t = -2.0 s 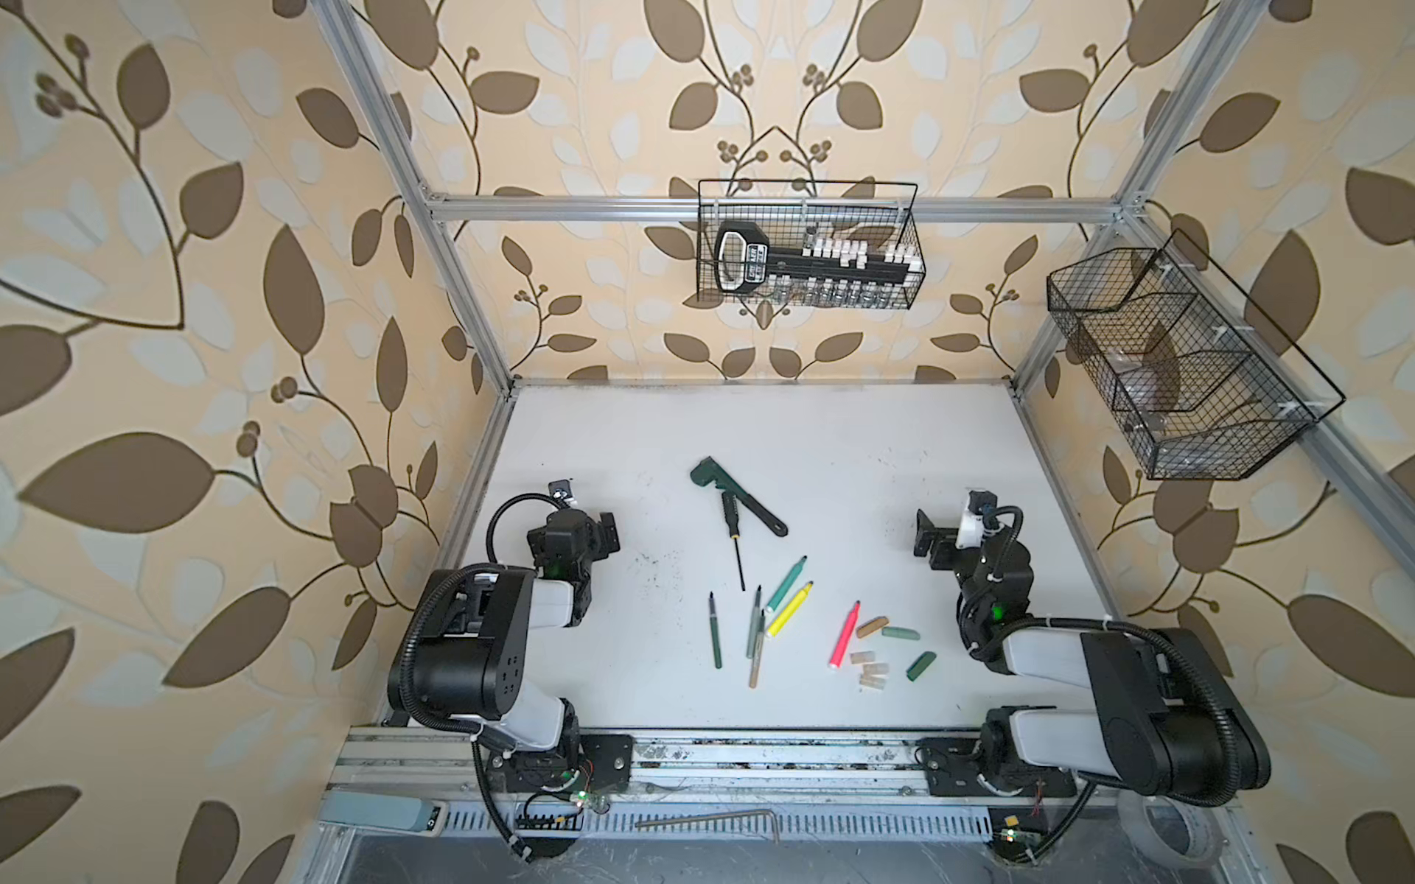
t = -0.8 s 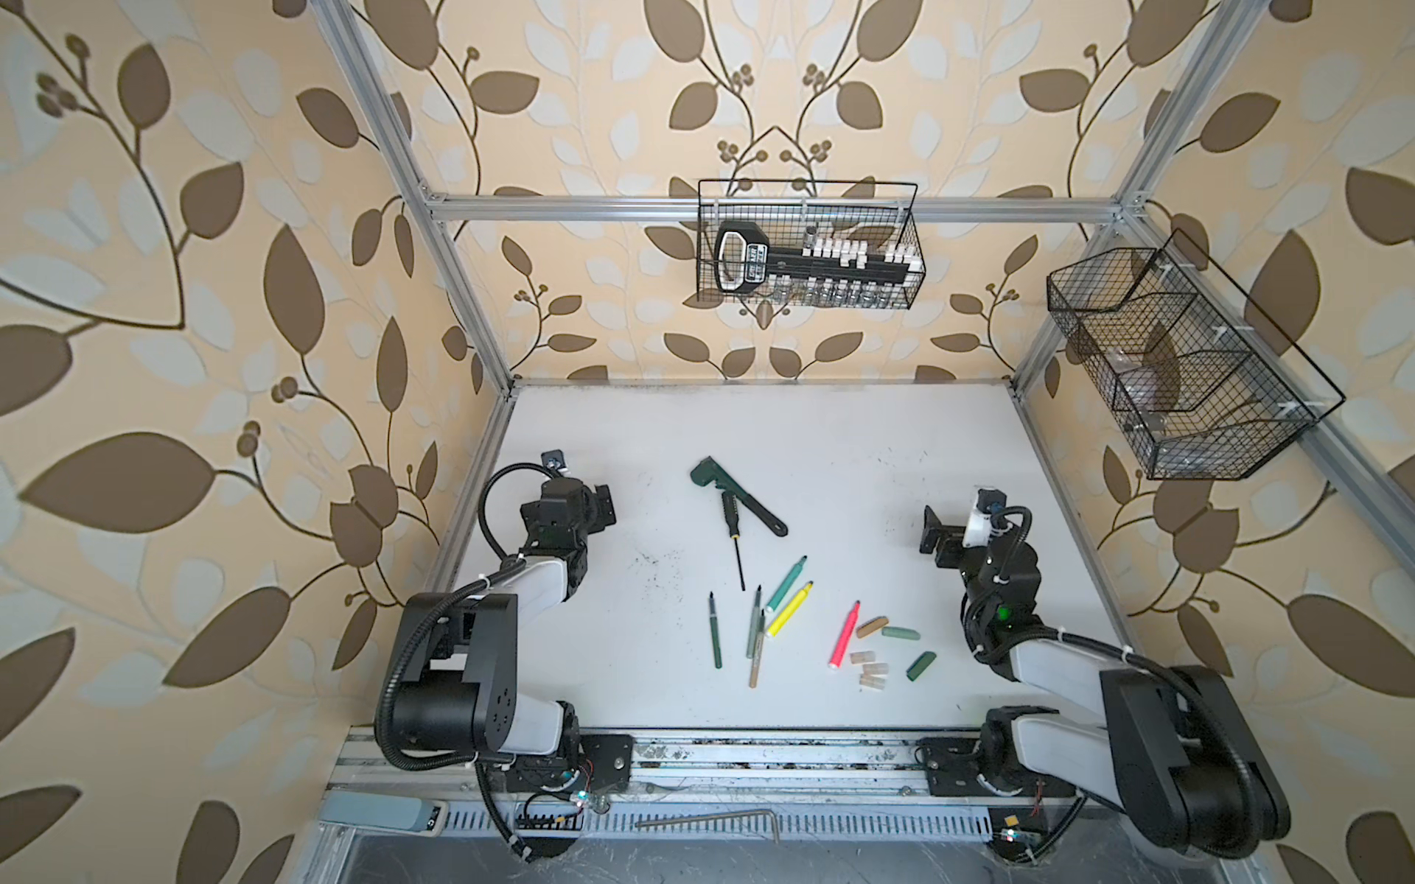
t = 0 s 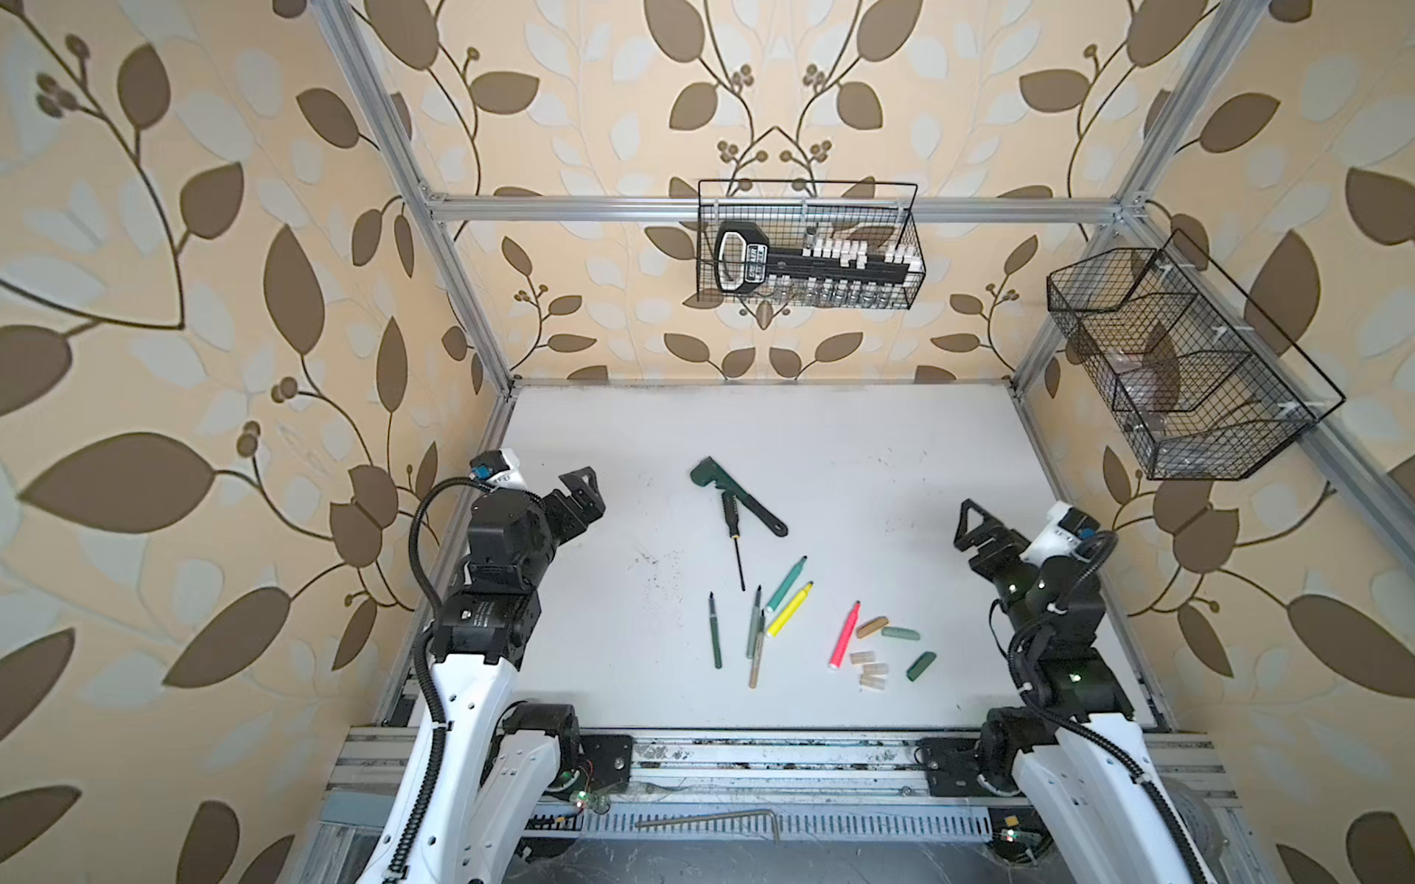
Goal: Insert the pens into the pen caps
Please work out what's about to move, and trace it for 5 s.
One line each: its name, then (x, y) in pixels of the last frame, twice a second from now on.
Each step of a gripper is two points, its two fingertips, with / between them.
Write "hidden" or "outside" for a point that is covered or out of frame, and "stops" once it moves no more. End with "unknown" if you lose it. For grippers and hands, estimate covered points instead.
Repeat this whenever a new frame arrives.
dark green pen: (714, 630) (714, 630) (714, 630) (714, 630) hidden hidden hidden (733, 510) (748, 542) (786, 554) (800, 572)
robot's left gripper: (541, 502)/(590, 473) (574, 552)/(607, 526) (652, 584)/(679, 575) (693, 644)/(717, 644) (701, 649)/(724, 647) (714, 624)/(719, 624) (714, 622)/(719, 622) (738, 492)/(743, 493) (752, 535)/(756, 536) (794, 551)/(797, 553) (809, 569)/(813, 571)
robot's right gripper: (966, 503)/(1007, 532) (934, 535)/(978, 561) (927, 530)/(970, 550) (919, 527)/(962, 544) (919, 531)/(962, 546) (919, 533)/(962, 549) (926, 535)/(969, 554) (881, 517)/(919, 533) (880, 493)/(917, 504) (851, 514)/(870, 514) (823, 527)/(840, 526)

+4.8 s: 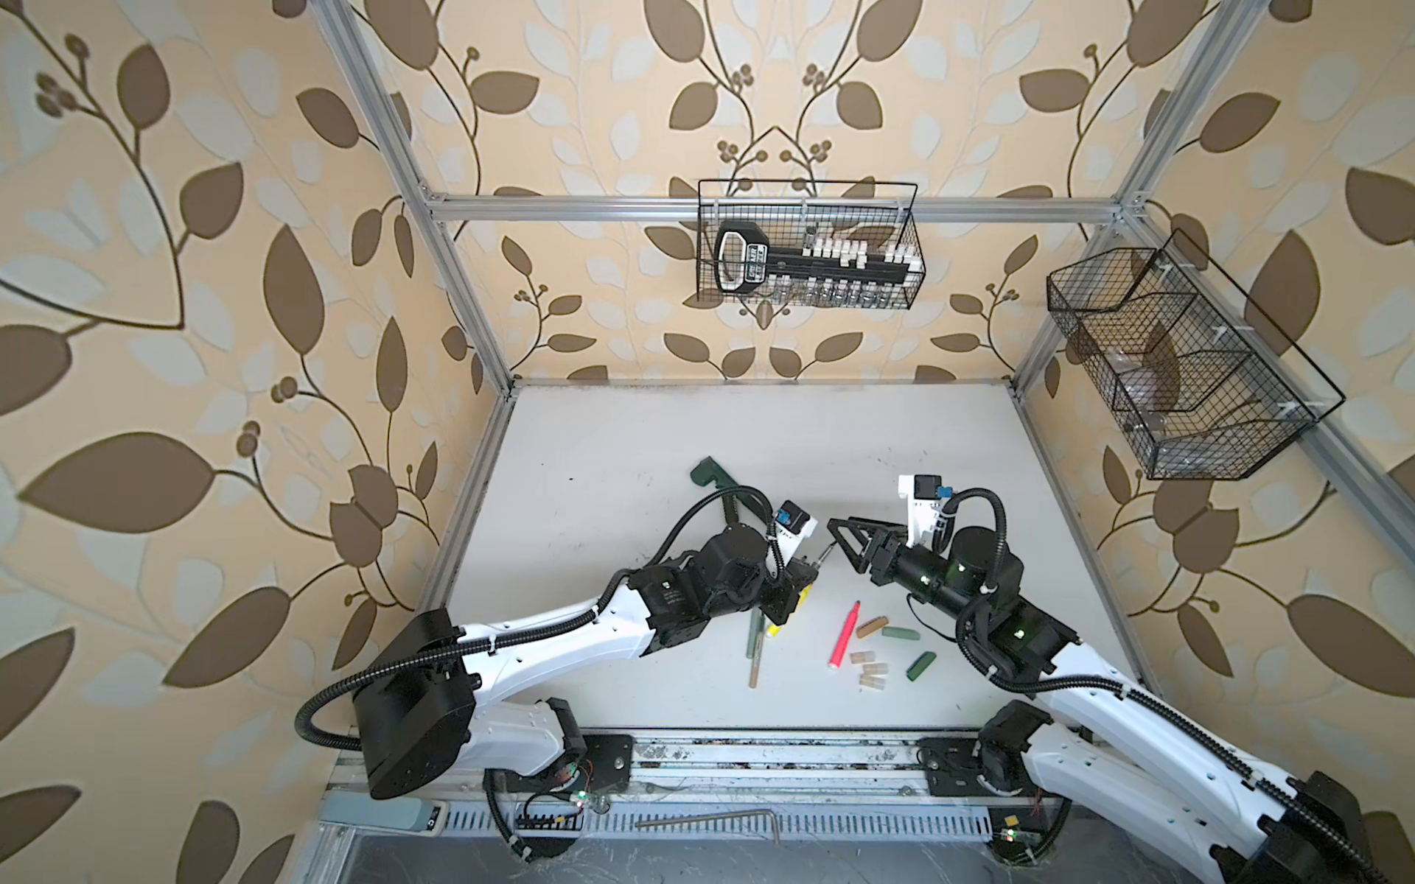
dark green pen: (803, 575) (796, 568) (795, 568) (794, 570) (796, 571) (778, 557) (728, 529) (734, 538) (747, 539) stops
robot's left gripper: (810, 570)/(813, 573) (807, 561)/(810, 563) (806, 558)/(809, 561) (802, 558)/(816, 570) (811, 568)/(815, 571) (787, 542)/(791, 544) (716, 513)/(721, 514) (742, 524)/(747, 526) (759, 536)/(763, 538) stops
robot's right gripper: (830, 523)/(847, 522) (815, 529)/(832, 529) (809, 532)/(814, 532) (808, 536)/(810, 536) (809, 539)/(811, 539) (832, 529)/(851, 529) (868, 532)/(891, 537) (854, 616)/(876, 617) (866, 641)/(886, 642) (890, 643)/(917, 649) (880, 621)/(903, 628)

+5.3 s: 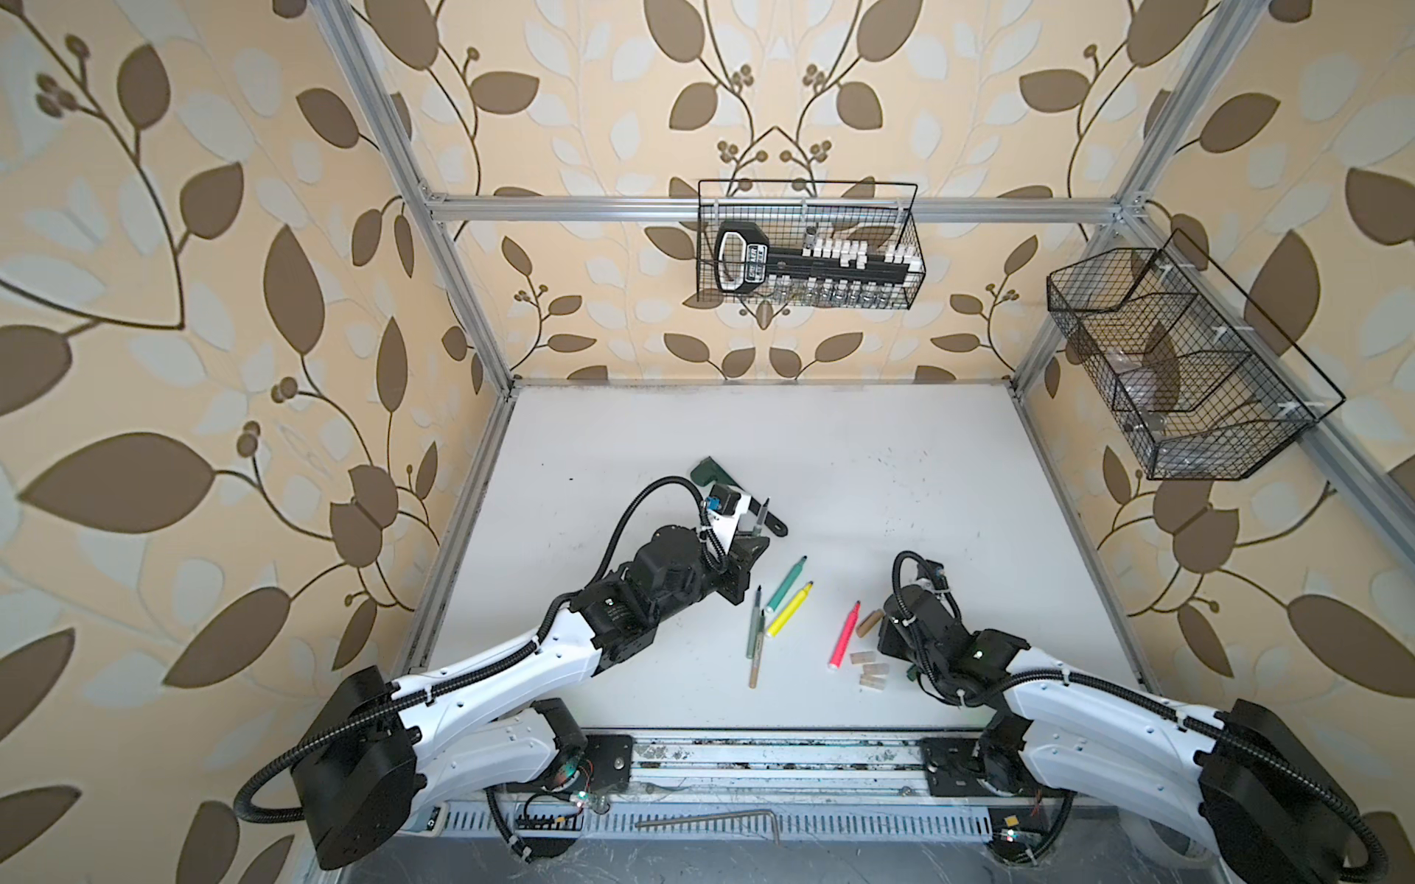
dark green pen: (752, 541) (754, 544) (754, 546) (754, 546) (755, 545) (756, 543) (765, 551) (783, 570) stops
light green pen cap: hidden hidden hidden hidden hidden hidden (859, 539) (830, 507) (826, 495) (815, 506) (809, 517)
robot's left gripper: (763, 539)/(767, 541) (765, 541)/(769, 544) (766, 542)/(770, 545) (767, 543)/(771, 546) (768, 544)/(772, 547) (761, 528)/(766, 530) (784, 555)/(788, 558) (802, 571)/(805, 575) stops
robot's right gripper: (885, 622)/(898, 625) (890, 622)/(895, 624) (886, 617)/(890, 618) (870, 601)/(877, 603) (868, 600)/(874, 601) (883, 582)/(888, 583) (854, 539)/(859, 539) (819, 512)/(823, 512) (822, 497)/(825, 497) (808, 507)/(812, 507) (805, 517)/(808, 518)

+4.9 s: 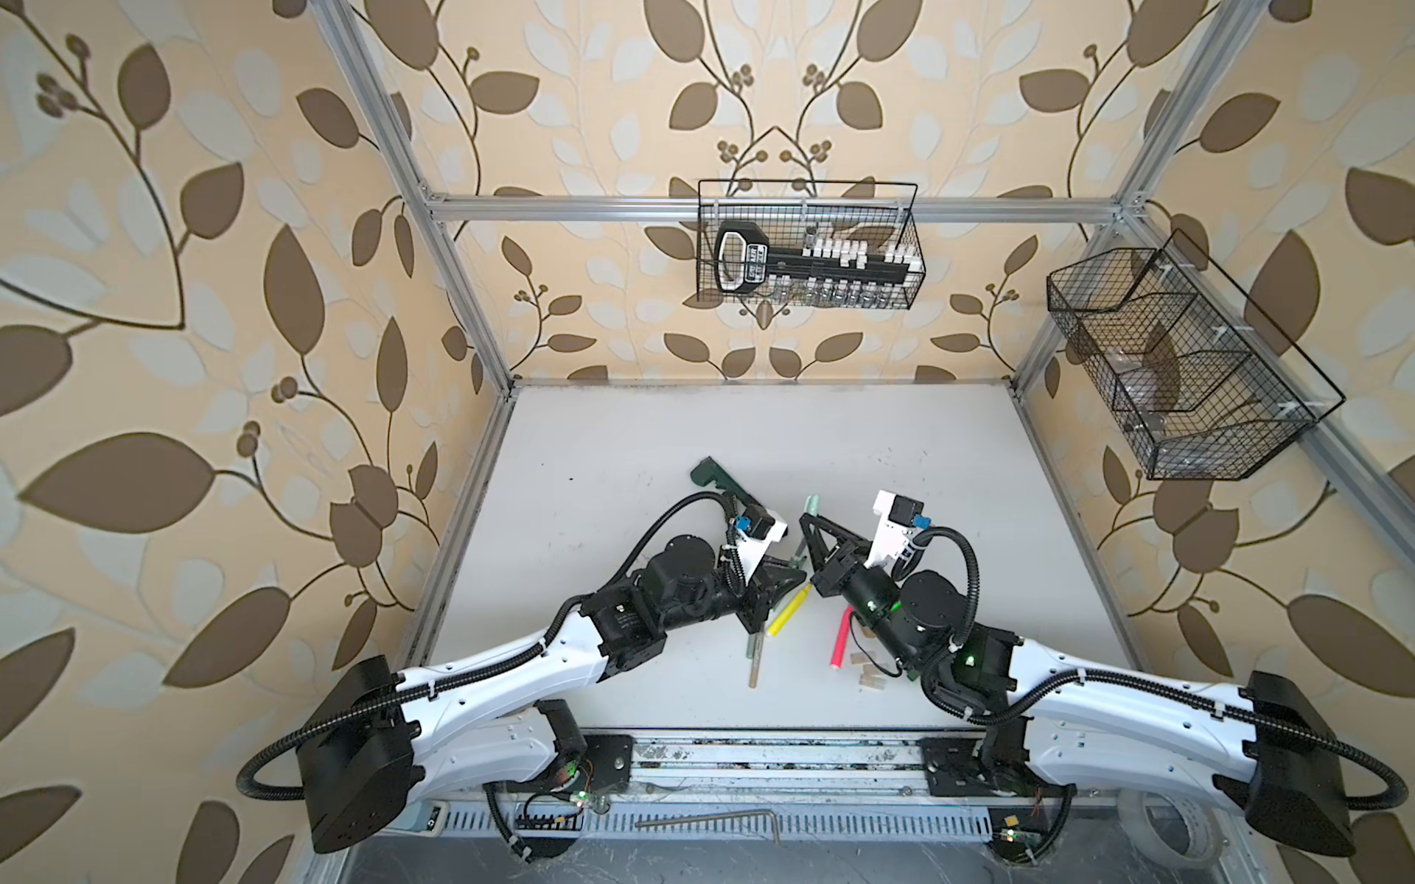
dark green pen: (783, 572) (780, 576) (777, 583) (774, 576) (779, 569) (782, 568) (780, 578) (776, 592) (772, 606) (768, 600) (765, 594)
light green pen cap: (809, 515) (806, 526) (802, 546) (792, 545) (798, 538) (802, 536) (801, 547) (797, 563) (794, 579) (790, 573) (787, 568)
robot's left gripper: (800, 570)/(803, 574) (796, 577)/(799, 581) (795, 583)/(798, 586) (789, 575)/(793, 579) (796, 565)/(799, 569) (799, 570)/(802, 574) (800, 572)/(803, 576) (800, 583)/(803, 587) (786, 605)/(789, 610) (773, 601)/(776, 606) (769, 586)/(771, 590)
robot's right gripper: (805, 517)/(808, 517) (800, 530)/(803, 531) (795, 550)/(798, 551) (772, 580)/(789, 580) (800, 562)/(825, 559) (798, 509)/(820, 510) (783, 508)/(790, 509) (787, 525)/(792, 525) (776, 551)/(781, 551) (767, 554)/(772, 554) (767, 539)/(771, 539)

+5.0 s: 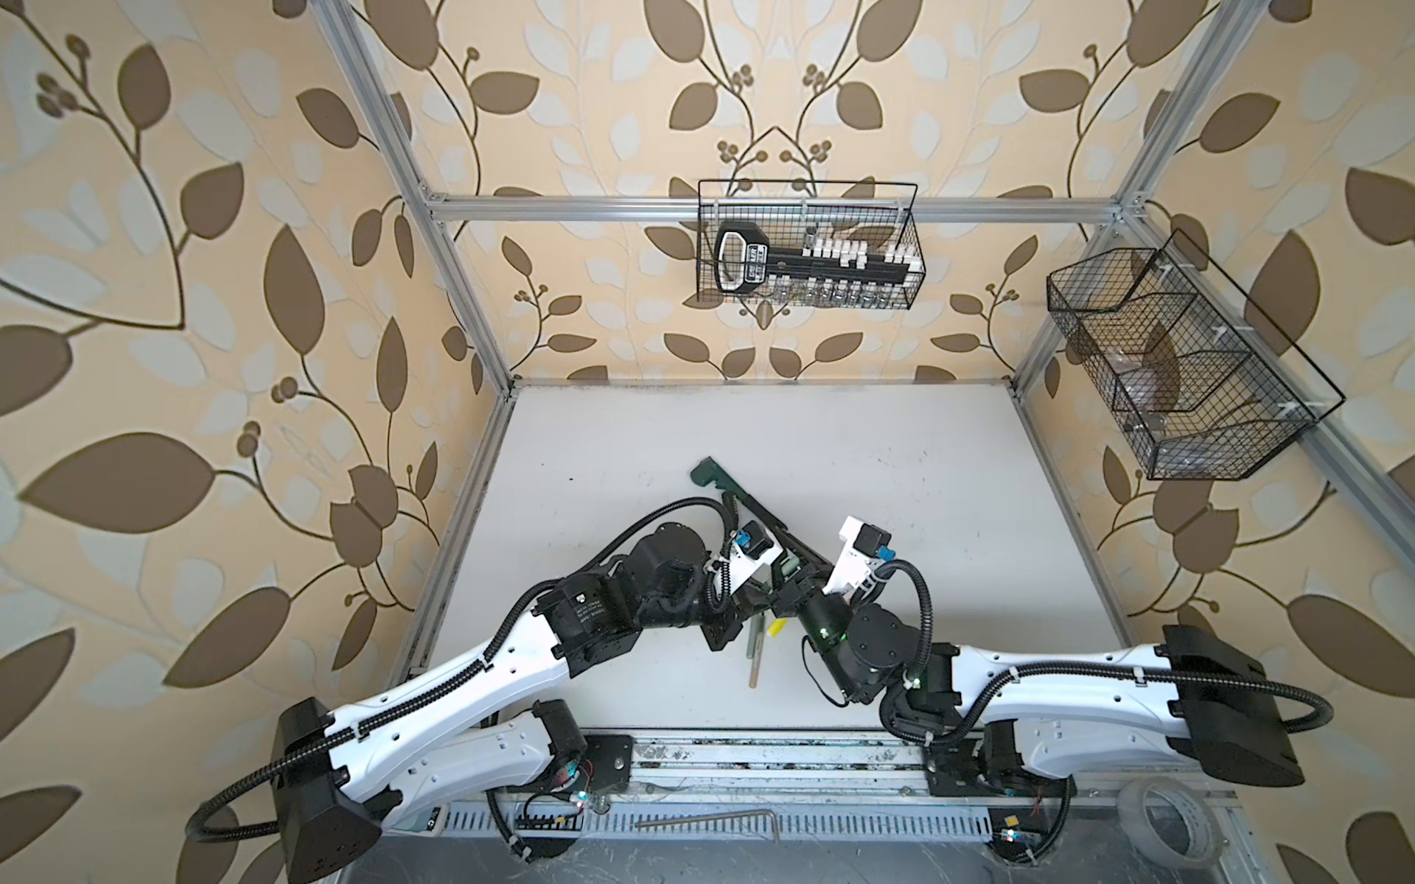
dark green pen: (765, 594) (753, 605) (713, 548) (660, 580) (654, 612) (660, 610) (666, 598) stops
light green pen cap: (787, 568) (780, 580) (726, 513) (656, 545) hidden hidden hidden hidden (663, 568) hidden (663, 568)
robot's left gripper: (769, 586)/(771, 590) (757, 602)/(759, 607) (729, 530)/(732, 533) (661, 588)/(666, 587) (657, 618)/(661, 616) (661, 611)/(665, 610) (665, 603)/(669, 602) (658, 593)/(691, 585) (626, 552)/(681, 532) (653, 572)/(693, 564) (695, 615)/(729, 613)
robot's right gripper: (767, 539)/(771, 539) (750, 556)/(754, 556) (733, 604)/(756, 595) (829, 549)/(855, 546) (862, 550)/(881, 543) (865, 550)/(886, 543) (864, 548)/(888, 542) (851, 542)/(880, 538) (903, 530)/(948, 539) (962, 542)/(999, 563) (950, 532)/(984, 550)

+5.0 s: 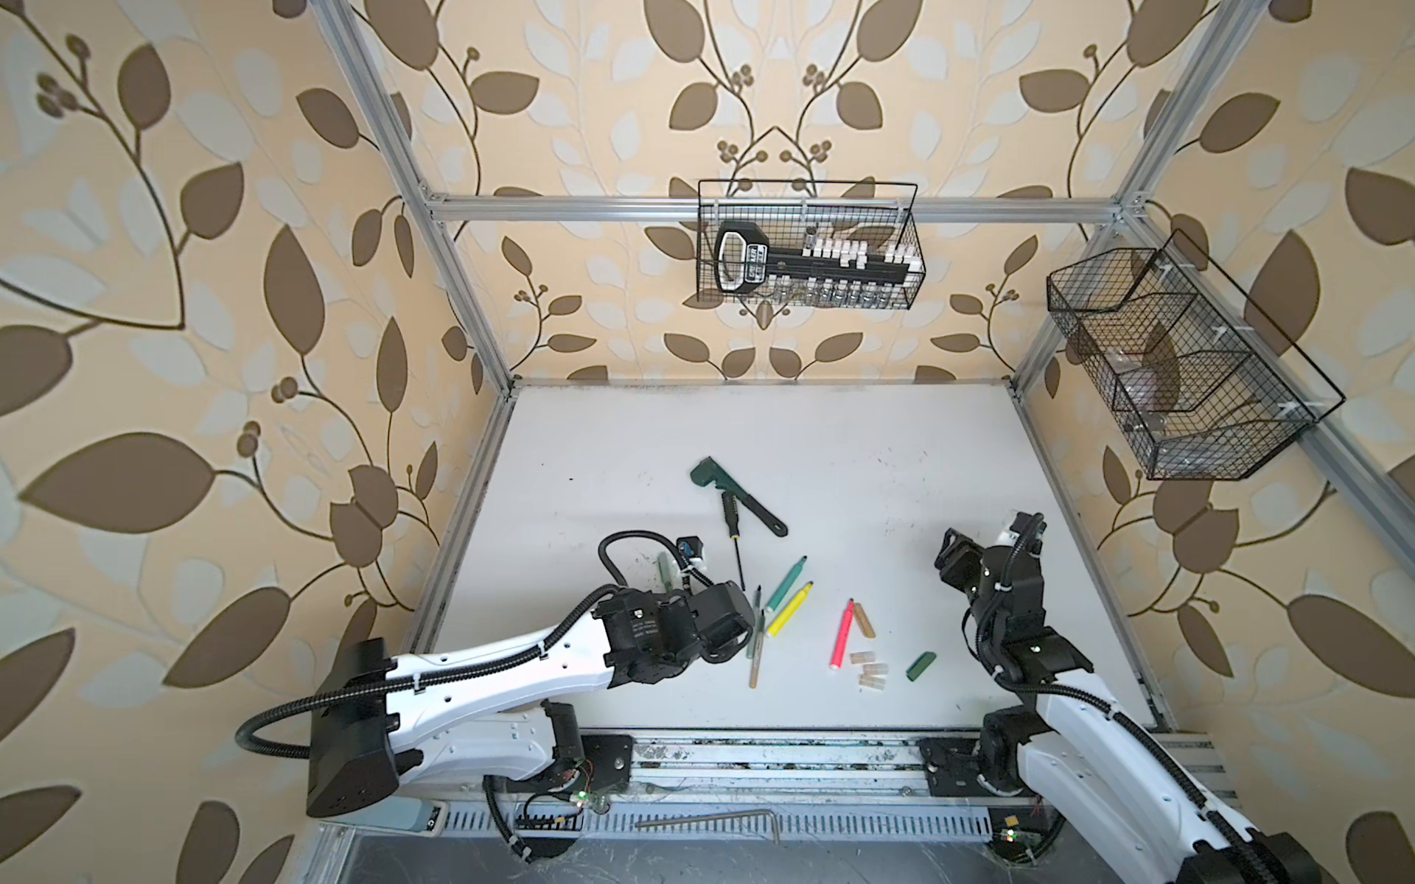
tan pen: (756, 648) (756, 648) (756, 648) (756, 648) (756, 648) (756, 648) (761, 649) (767, 620) hidden hidden hidden
robot's left gripper: (695, 615)/(729, 613) (712, 628)/(742, 624) (726, 636)/(753, 633) (734, 643)/(760, 641) (756, 639)/(776, 638) (755, 644)/(767, 644) (755, 650)/(762, 650) (752, 641)/(756, 641) (784, 504)/(788, 506) (771, 529)/(774, 531) (808, 553)/(811, 556)
robot's right gripper: (950, 532)/(984, 550) (938, 532)/(975, 549) (935, 536)/(973, 552) (935, 536)/(973, 553) (934, 537)/(972, 554) (933, 537)/(972, 554) (933, 537)/(971, 554) (935, 537)/(975, 555) (871, 553)/(908, 560) (860, 494)/(895, 502) (843, 513)/(869, 515)

